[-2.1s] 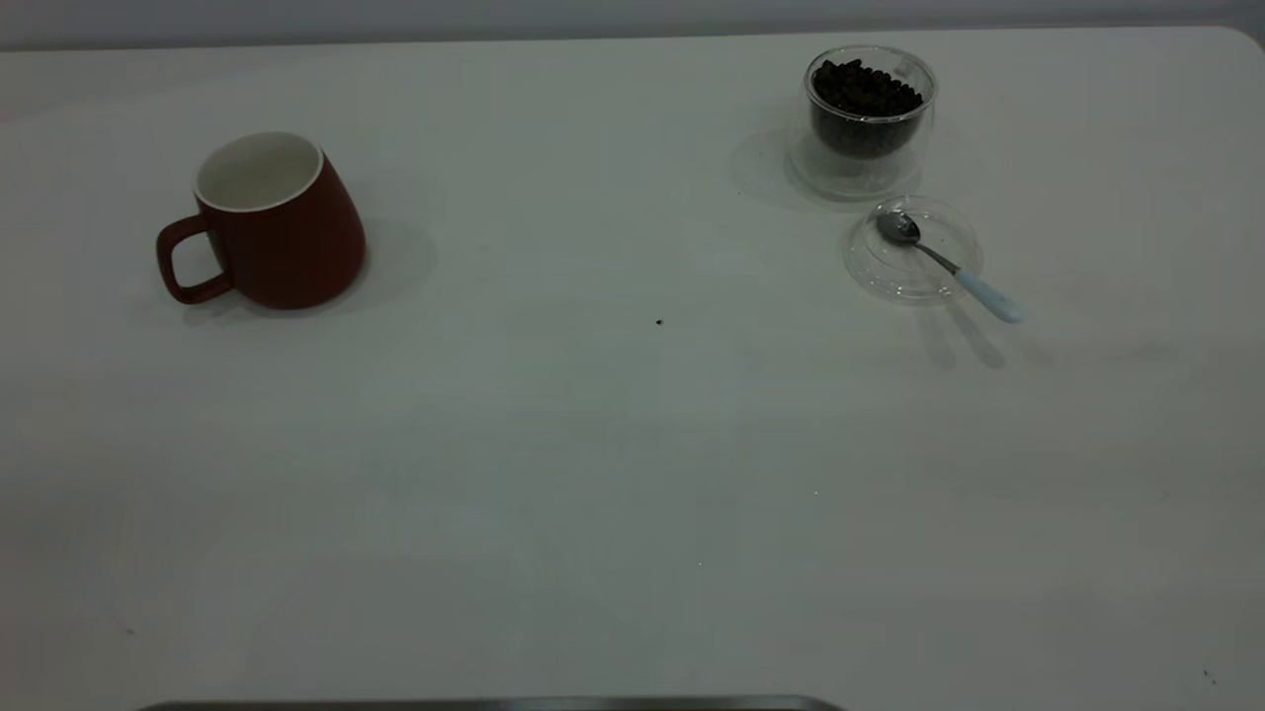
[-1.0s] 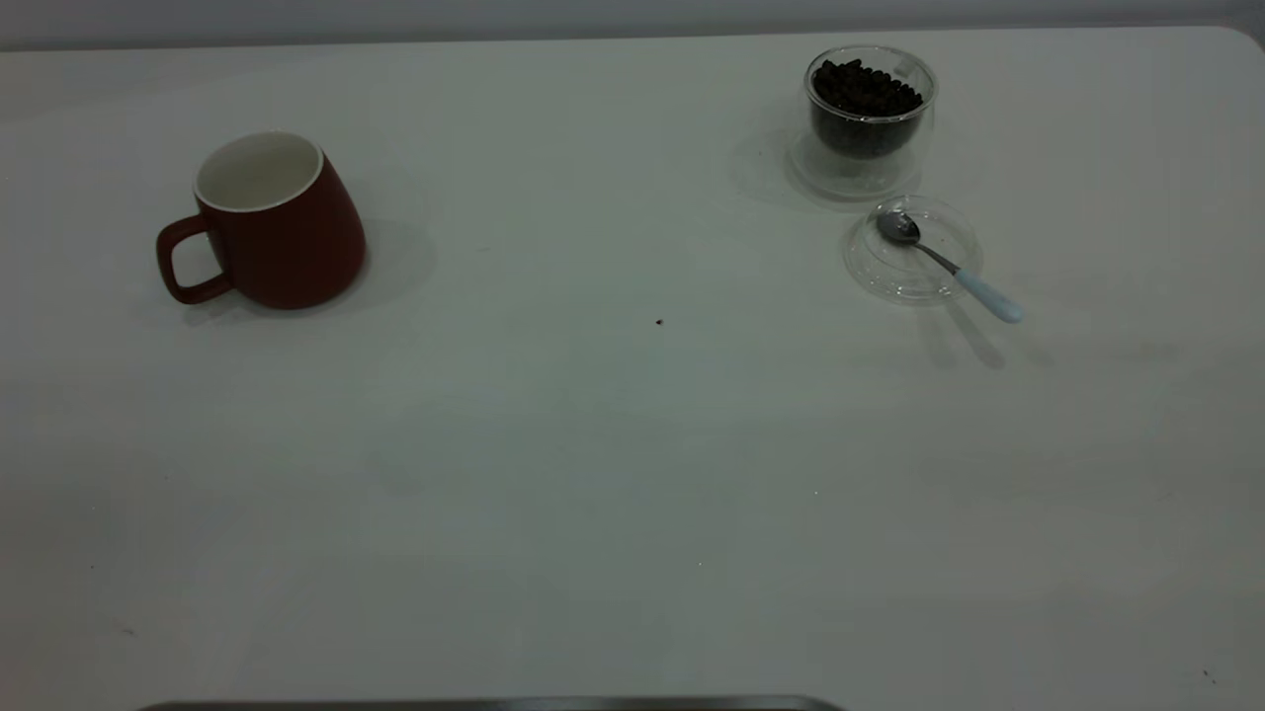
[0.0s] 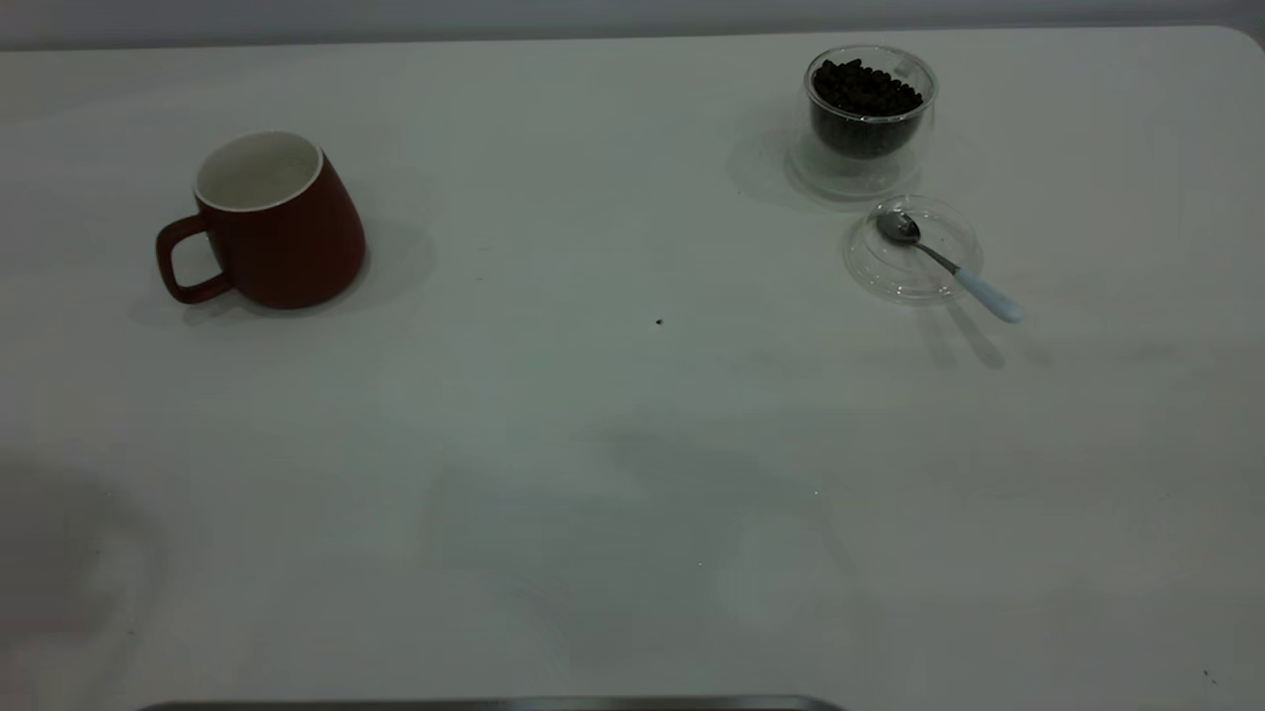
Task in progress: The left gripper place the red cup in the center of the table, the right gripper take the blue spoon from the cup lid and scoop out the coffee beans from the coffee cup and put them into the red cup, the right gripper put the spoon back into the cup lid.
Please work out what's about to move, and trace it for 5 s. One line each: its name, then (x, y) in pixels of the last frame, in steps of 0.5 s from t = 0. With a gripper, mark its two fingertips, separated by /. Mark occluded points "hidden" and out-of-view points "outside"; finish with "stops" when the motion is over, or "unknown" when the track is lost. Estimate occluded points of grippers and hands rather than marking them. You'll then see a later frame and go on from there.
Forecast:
red cup: (269, 219) (269, 219) (269, 219) (271, 218) (322, 203) (398, 183) (415, 180) (415, 180) (415, 180) (427, 184) (568, 202)
robot's left gripper: outside outside (91, 98)/(120, 166) (177, 169)/(188, 237) (268, 182)/(273, 251) (454, 152)/(467, 222) (526, 159)/(539, 229) (388, 67)/(402, 140) (346, 136)/(348, 204) (391, 180)/(391, 247) (539, 189)/(542, 259)

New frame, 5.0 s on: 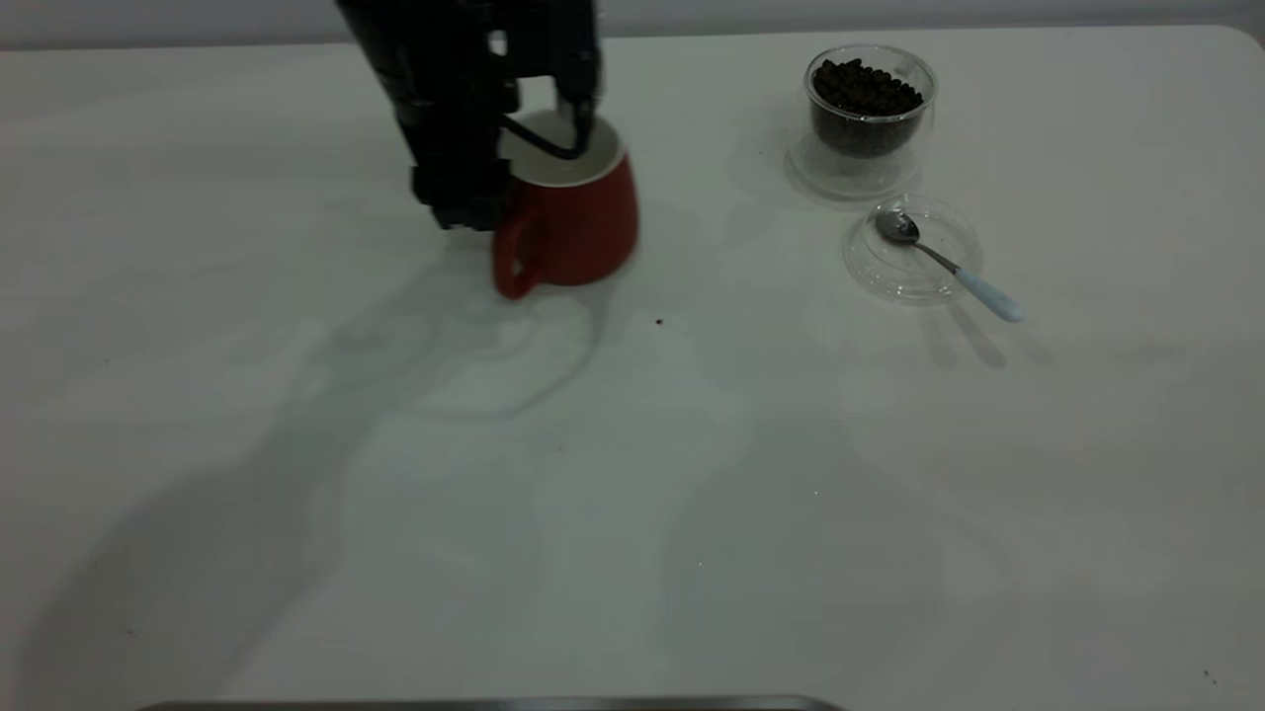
robot's left gripper: (530, 188)/(533, 258) (489, 13)/(516, 88) outside outside outside outside outside outside stops

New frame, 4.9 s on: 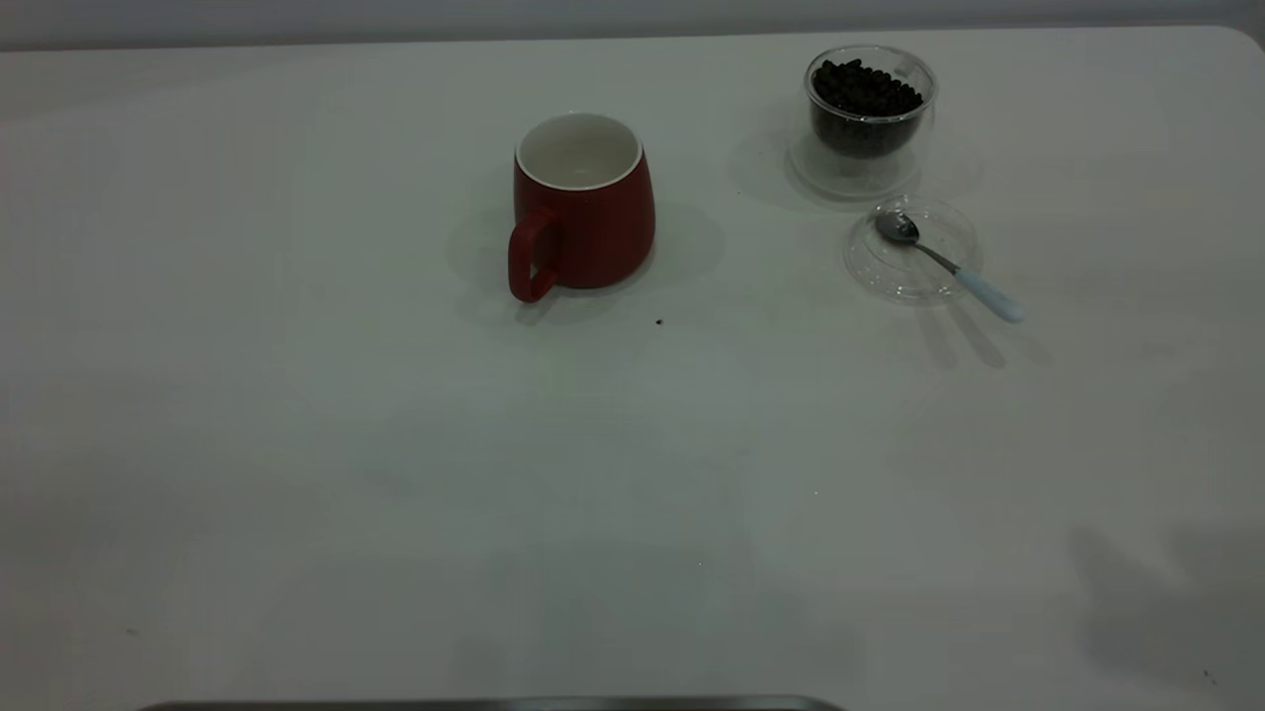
blue-handled spoon: (949, 265) (949, 265) (949, 265) (949, 265) (949, 265) (953, 263) (958, 262) (963, 258) (963, 193) (964, 128) (955, 99)
robot's right gripper: outside outside/(1179, 3) (1081, 119)/(1121, 206) (1048, 254)/(1087, 335) (1012, 277)/(1045, 353) (998, 294)/(1020, 349) (1001, 309)/(1009, 328) (996, 300)/(1001, 314) (1025, 281)/(1031, 296) (1038, 172)/(1045, 186) (1003, 116)/(1015, 126)

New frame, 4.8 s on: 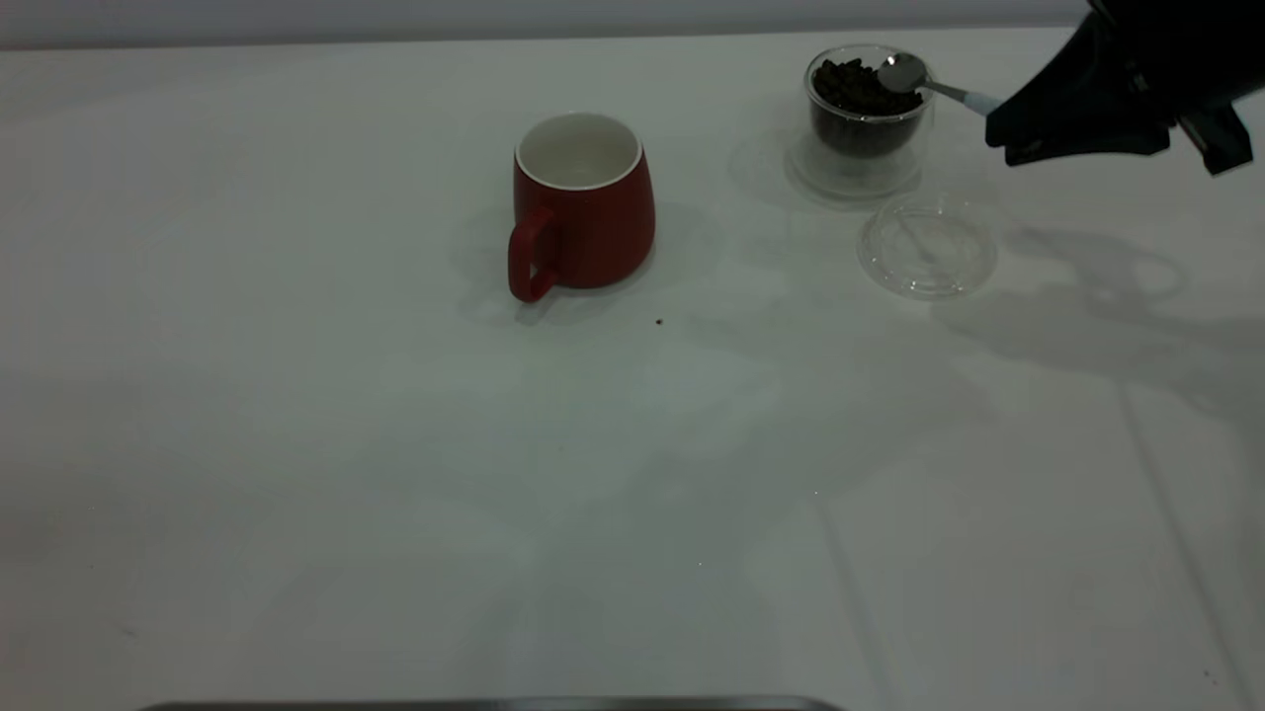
blue-handled spoon: (961, 95) (945, 106) (933, 119) (906, 107) (901, 94) (908, 91) (909, 91) (917, 78) (913, 50) (847, 42) (760, 68)
robot's right gripper: (1011, 126)/(1021, 138) (994, 121)/(1007, 128) (970, 146)/(983, 154) (929, 130)/(941, 139) (937, 113)/(948, 124) (945, 118)/(955, 130) (947, 120)/(954, 133) (958, 96)/(964, 111) (957, 71)/(962, 87) (926, 63)/(930, 79) (782, 101)/(788, 116)

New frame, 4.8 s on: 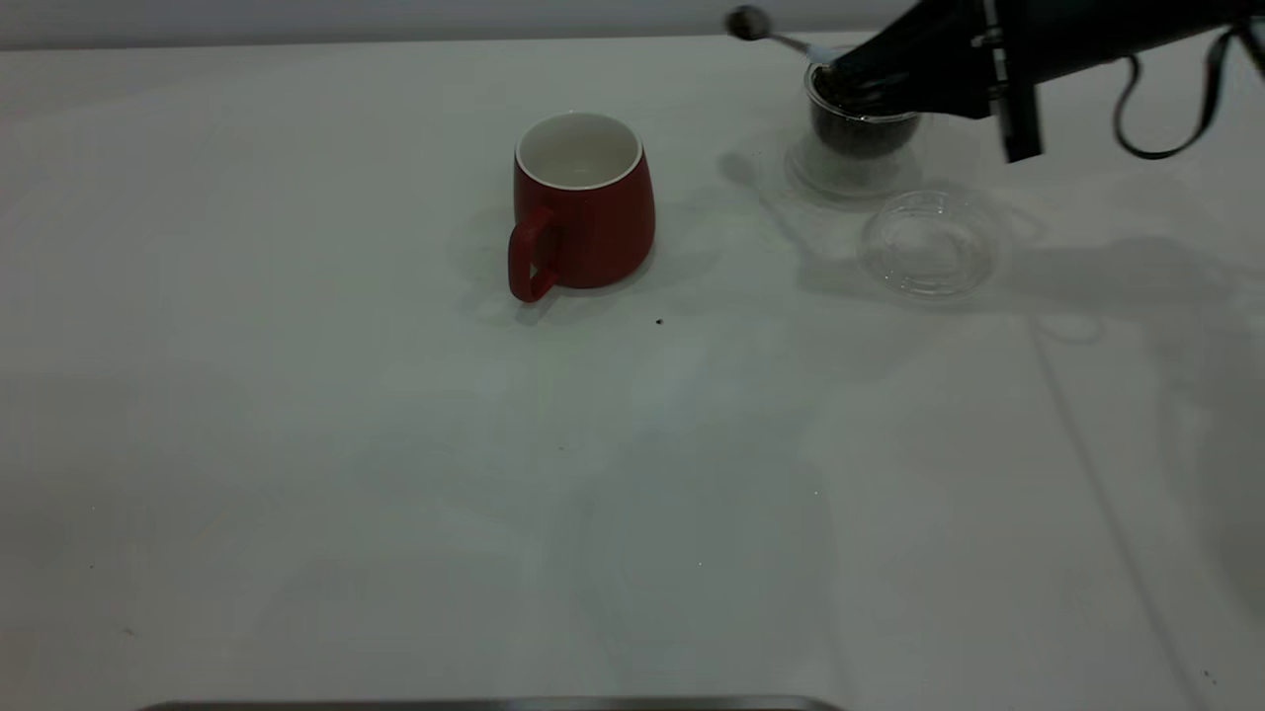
blue-handled spoon: (800, 47) (715, 91) (656, 128) (668, 147) (697, 126) (789, 69) (913, 150) (959, 201) (977, 233) (989, 243) (987, 243)
robot's right gripper: (850, 78)/(855, 94) (734, 129)/(741, 144) (726, 170)/(733, 182) (738, 198)/(747, 203) (745, 200)/(754, 202) (869, 91)/(880, 103) (995, 178)/(1004, 193) (1003, 224)/(1010, 240) (1007, 246)/(1012, 263) (1015, 257)/(1020, 273) (1020, 263)/(1026, 279)

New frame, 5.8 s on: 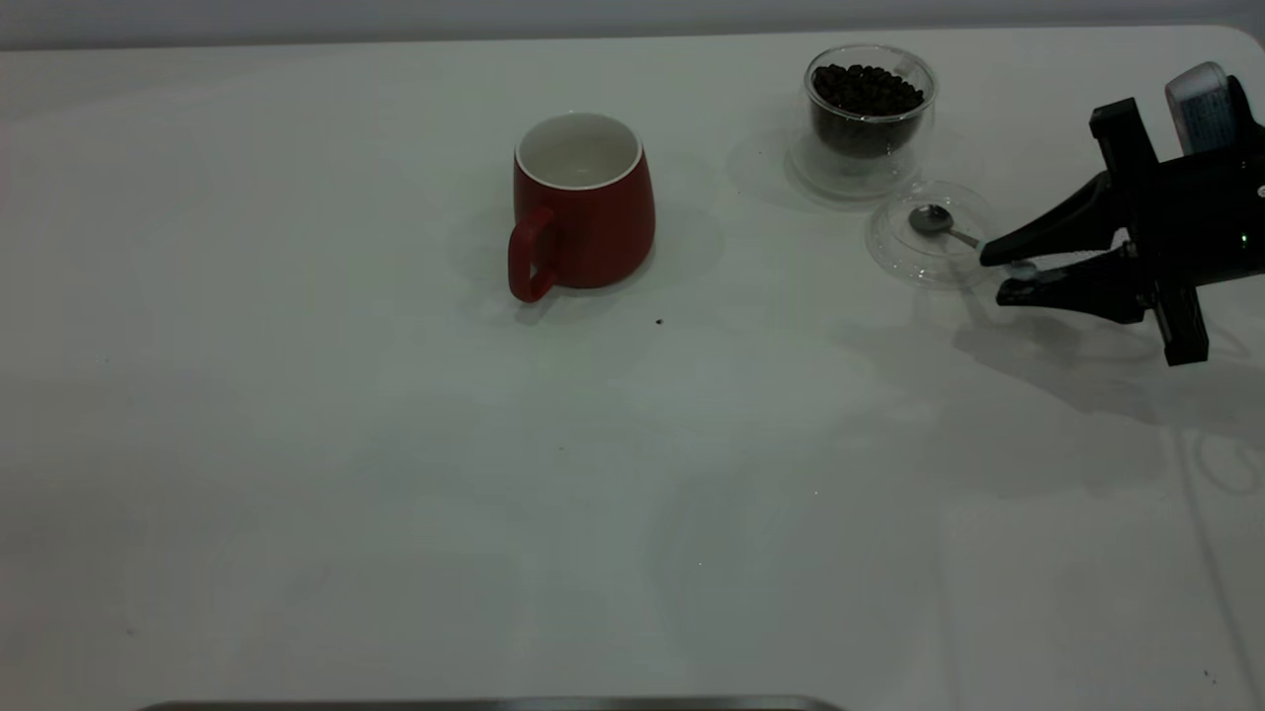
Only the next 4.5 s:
robot's right gripper: (1007, 254)/(1020, 287) (1010, 256)/(1040, 320) (1029, 272)/(1066, 332) (1188, 116)/(1256, 171) outside outside outside outside outside outside

